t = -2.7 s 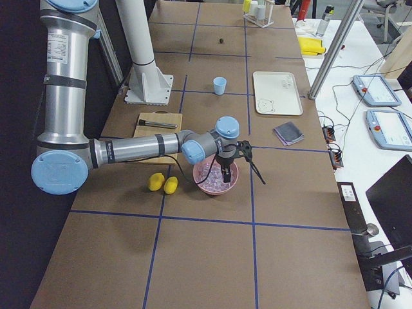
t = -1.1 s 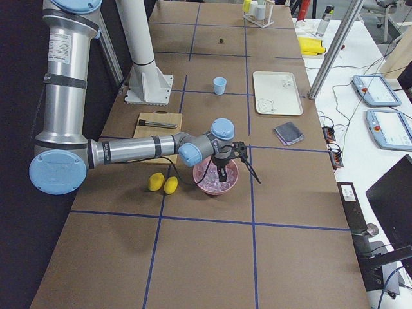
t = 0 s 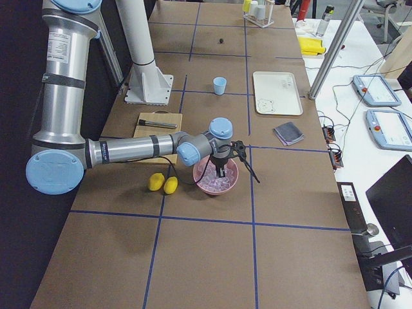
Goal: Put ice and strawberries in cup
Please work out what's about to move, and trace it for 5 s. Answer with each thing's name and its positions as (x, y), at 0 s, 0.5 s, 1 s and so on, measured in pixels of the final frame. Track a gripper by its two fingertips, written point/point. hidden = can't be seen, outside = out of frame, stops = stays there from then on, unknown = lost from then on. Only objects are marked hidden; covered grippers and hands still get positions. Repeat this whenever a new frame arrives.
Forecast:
clear ice cube: (221, 176) (223, 170) (226, 153) (228, 133) (223, 106) (219, 80) (219, 78) (219, 78) (220, 79) hidden hidden
black robot gripper: (219, 177)/(224, 176) (220, 171)/(225, 170) (224, 154)/(228, 153) (226, 133)/(230, 133) (222, 107)/(226, 106) (218, 80)/(221, 80) (218, 79)/(221, 78) (218, 79)/(221, 78) (218, 79)/(221, 79) (218, 81)/(221, 80) (222, 83)/(224, 82)

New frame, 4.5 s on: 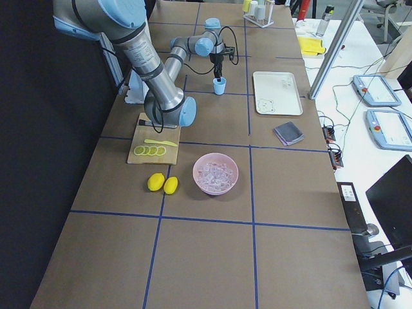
black robot gripper: (218, 81)/(221, 80) (222, 83)/(224, 82) (231, 102)/(235, 100) (241, 131)/(246, 128) (233, 149)/(238, 147) (226, 167)/(230, 165) (220, 178)/(224, 176) (217, 181)/(221, 180) (216, 182)/(220, 181) stops

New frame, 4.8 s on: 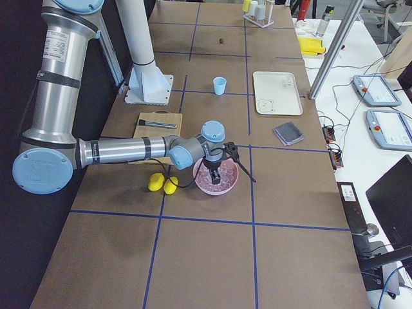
clear ice cube: (215, 183) (214, 183) (213, 182) (214, 175) (215, 167) (216, 155) (218, 130) (220, 106) (221, 85) (219, 75) (218, 75)
black robot gripper: (214, 184)/(218, 183) (213, 184)/(217, 182) (212, 183)/(216, 182) (212, 176)/(216, 175) (213, 168)/(217, 167) (214, 156)/(219, 155) (216, 131)/(220, 130) (218, 106)/(222, 106) (219, 86)/(222, 85) (217, 75)/(221, 75) (217, 76)/(220, 75)

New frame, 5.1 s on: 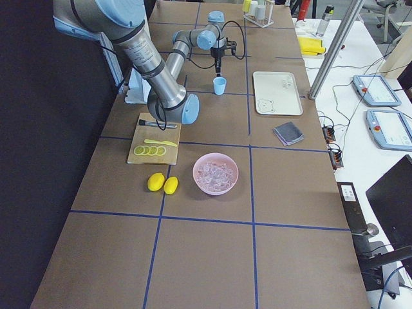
black robot gripper: (217, 76)/(220, 75) (217, 77)/(221, 77) (219, 81)/(222, 80) (223, 89)/(226, 87) (228, 96)/(231, 94) (228, 113)/(232, 111) (227, 136)/(232, 133) (226, 153)/(232, 151) (226, 164)/(231, 162) (221, 169)/(226, 168) (217, 173)/(222, 172)

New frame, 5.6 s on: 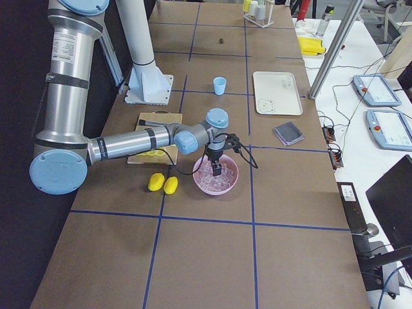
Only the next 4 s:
clear ice cube: (219, 173) (219, 173) (219, 173) (219, 173) (219, 172) (219, 170) (218, 167) (218, 164) (221, 150)
black robot gripper: (215, 176)/(220, 174) (216, 175)/(221, 173) (218, 174)/(222, 172) (217, 174)/(222, 172) (216, 173)/(222, 171) (216, 171)/(221, 169) (216, 168)/(221, 166) (216, 166)/(221, 164) (219, 152)/(224, 150)

